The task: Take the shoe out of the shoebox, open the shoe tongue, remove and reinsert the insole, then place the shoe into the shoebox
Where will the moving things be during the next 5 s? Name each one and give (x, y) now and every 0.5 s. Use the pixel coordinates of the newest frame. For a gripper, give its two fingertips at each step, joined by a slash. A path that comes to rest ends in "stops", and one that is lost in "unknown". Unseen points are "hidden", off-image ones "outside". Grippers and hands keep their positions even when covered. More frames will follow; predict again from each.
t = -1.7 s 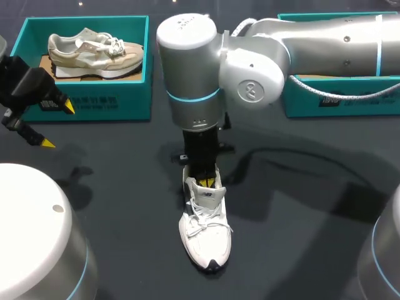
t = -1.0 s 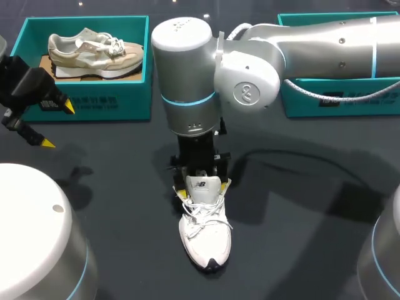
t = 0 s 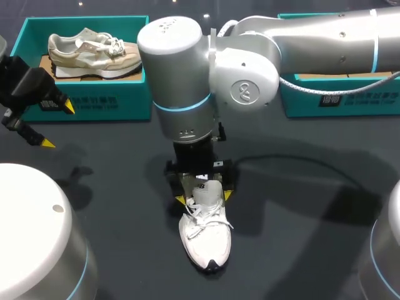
robot's right gripper: (186, 203)/(222, 198) (187, 209)/(225, 205) (187, 231)/(227, 226) (196, 222)/(209, 219) (198, 204)/(207, 202) (203, 194)/(212, 193) (202, 187)/(210, 185) (199, 175)/(212, 169) (196, 172)/(217, 146) (208, 172)/(212, 140) (200, 165)/(199, 135)

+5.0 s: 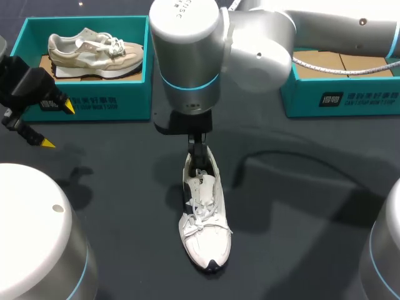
white sneaker with black trim: (205, 212) (205, 212) (205, 212) (210, 212) (219, 205) (235, 178) (253, 147) (270, 119) (287, 91) (306, 62) (333, 35)
robot's right gripper: (200, 165)/(199, 135) (200, 168)/(198, 138) (201, 170)/(199, 143) (201, 166)/(200, 154) (204, 159)/(203, 154) (224, 120)/(224, 115) (235, 110)/(235, 104) (262, 60)/(262, 54) (268, 51)/(268, 45) outside outside

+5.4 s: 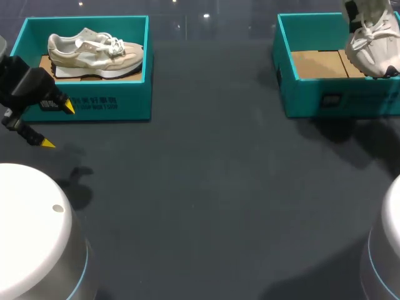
white sneaker with black trim: (373, 26) (380, 28) (388, 31) (390, 34) (371, 39) (364, 35) (362, 34) (362, 33) (360, 37) (357, 43) (355, 49)

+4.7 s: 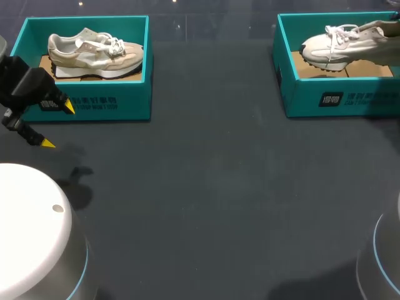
white sneaker with black trim: (356, 46) (354, 51) (352, 55) (352, 59) (352, 63) (352, 68) (351, 72) (351, 74) stops
robot's right gripper: outside outside outside outside outside (399, 69)/outside (394, 74)/outside (393, 79)/(399, 79) (392, 84)/(398, 84) (389, 84)/(398, 84) (386, 80)/outside

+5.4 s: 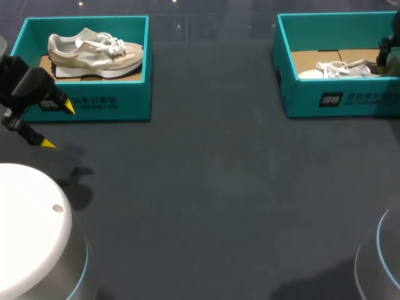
robot's left gripper: (70, 116)/(53, 146) (70, 116)/(53, 146) (70, 116)/(53, 146) (69, 113)/(53, 143) (36, 69)/(11, 97) (35, 62)/(5, 84) (22, 40)/outside (21, 31)/outside (28, 26)/outside (49, 32)/(19, 34) (59, 38)/(31, 39)
robot's right gripper: (382, 73)/outside (388, 53)/outside (398, 44)/outside stops

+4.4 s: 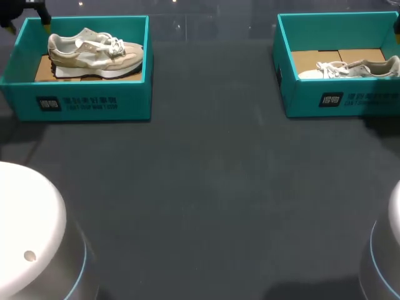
beige sneaker: (94, 56) (94, 56) (94, 56) (94, 56) (94, 55) (94, 53) (88, 42) (77, 20) (70, 6) (74, 2) (82, 10)
robot's left gripper: (45, 31)/(15, 32) (58, 36)/(29, 37) (62, 47)/(36, 48) (62, 52)/(37, 53) (64, 58)/(42, 59) (55, 60)/(48, 60) (50, 53)/(45, 53) (36, 28)/(31, 28) (24, 4)/(18, 4) outside (27, 13)/(19, 12)

